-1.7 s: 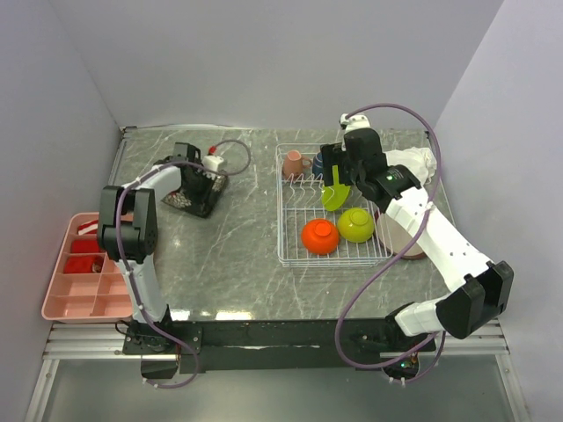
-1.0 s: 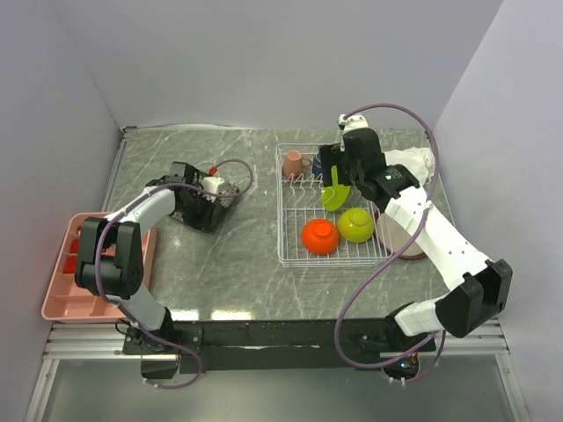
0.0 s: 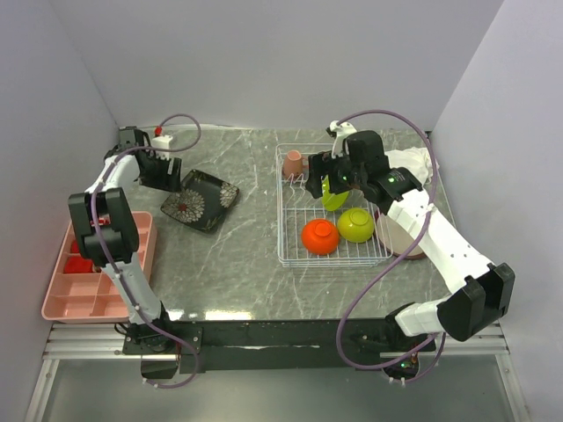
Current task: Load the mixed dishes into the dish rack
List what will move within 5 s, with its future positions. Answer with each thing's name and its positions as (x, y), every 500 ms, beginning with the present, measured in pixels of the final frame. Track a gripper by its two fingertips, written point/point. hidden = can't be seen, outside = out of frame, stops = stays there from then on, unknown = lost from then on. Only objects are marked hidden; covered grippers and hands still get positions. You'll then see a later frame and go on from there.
black floral square plate: (201, 200) (201, 200) (206, 208) (207, 213) (208, 216) (208, 217) (214, 223) (210, 198) (213, 161) (214, 146) (215, 146)
robot's left gripper: (162, 186)/(181, 190) (172, 189)/(185, 192) (191, 193)/(192, 193) (187, 193)/(187, 193) (188, 199)/(188, 199) (189, 203)/(195, 203) (199, 209)/(200, 209) (191, 183)/(191, 183) (189, 150)/(190, 150) (189, 143)/(189, 143) (190, 142)/(190, 141)
robot's right gripper: (307, 185)/(334, 177) (306, 186)/(332, 178) (296, 191)/(321, 184) (283, 179)/(306, 175) (283, 179)/(306, 176) (282, 181)/(306, 178) (280, 184)/(303, 179) (271, 171)/(293, 167) (256, 152)/(272, 156) (240, 153)/(253, 157) (234, 153)/(242, 155)

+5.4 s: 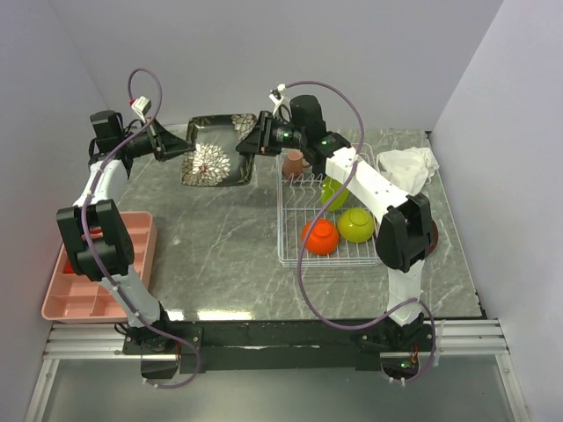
black floral square plate: (219, 150) (235, 154) (287, 145) (311, 150) (316, 154) (311, 149) (300, 159) (293, 163) (287, 165) stops
robot's left gripper: (194, 146)/(194, 146) (195, 147)/(198, 141) (184, 148)/(192, 144) (232, 188)/(234, 188) (245, 207)/(245, 207) (249, 205)/(249, 205) (248, 201)/(248, 201) (244, 205)/(244, 205) stops
robot's right gripper: (237, 148)/(242, 150) (250, 152)/(251, 152) (302, 143)/(305, 143) (332, 152)/(335, 152) (333, 163)/(336, 164) (326, 161)/(329, 161) (312, 168)/(315, 168) (301, 171)/(304, 171) (297, 170)/(300, 170) stops

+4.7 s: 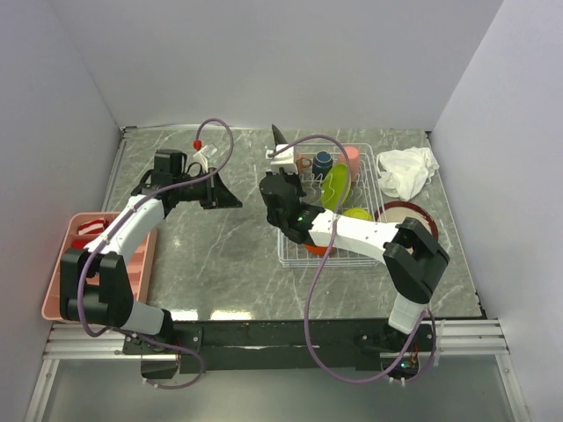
black floral square plate: (282, 165) (286, 166) (286, 171) (286, 177) stops
red-rimmed cream plate: (405, 230) (405, 230) (405, 230) (405, 230) (405, 230) (405, 230) (405, 230) (405, 230) (405, 230) (405, 230) (405, 216)
robot's left gripper: (242, 204)/(242, 204) (242, 206)/(242, 206) (242, 206)/(242, 206) (242, 206)/(242, 206) (237, 206)/(245, 205) (225, 192)/(236, 190) (223, 191)/(235, 189) (224, 202)/(236, 199) stops
robot's right gripper: (294, 169)/(297, 169) (299, 170)/(302, 170) (295, 174)/(298, 174) (283, 193)/(296, 193) (283, 188)/(311, 187) (344, 166)/(379, 164) (405, 223)/(434, 233) (415, 230)/(435, 248) (407, 251)/(421, 271) (408, 253)/(414, 264) (418, 239)/(418, 239)

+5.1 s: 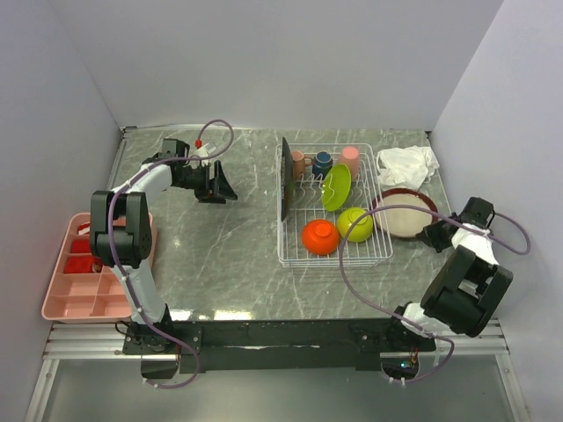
red-rimmed cream plate: (405, 214) (408, 211) (415, 195) (431, 176) (418, 149) (395, 156) (386, 159) (379, 163) (375, 165) (372, 166) (370, 168)
robot's left gripper: (226, 202)/(237, 197) (227, 197)/(238, 193) (227, 192)/(238, 189) (227, 193)/(238, 189) (225, 185)/(236, 183) (223, 186)/(235, 184) (222, 188)/(234, 186) stops
robot's right gripper: (419, 236)/(419, 236) (425, 230)/(425, 230) (437, 209)/(437, 209) (462, 183)/(462, 183) (445, 161)/(445, 161) (421, 163)/(421, 163) (410, 163)/(410, 163) (407, 164)/(407, 164) (400, 167)/(400, 167) (393, 175)/(394, 175) (382, 190)/(389, 191)

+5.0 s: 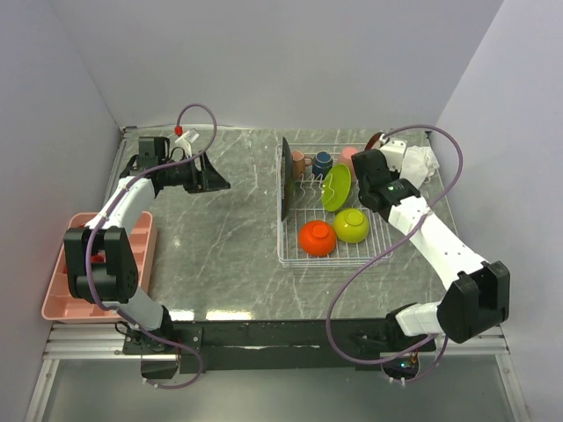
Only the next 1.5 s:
red-rimmed cream plate: (370, 168) (364, 174) (362, 180) (364, 181)
lime green bowl: (351, 225) (351, 229) (350, 249) (350, 250)
robot's left gripper: (219, 188)/(230, 185) (219, 191)/(230, 188) (219, 191)/(230, 188) (215, 176)/(228, 175)
robot's right gripper: (383, 189)/(389, 190) (370, 196)/(385, 199) (371, 192)/(386, 194) (364, 156)/(391, 159)

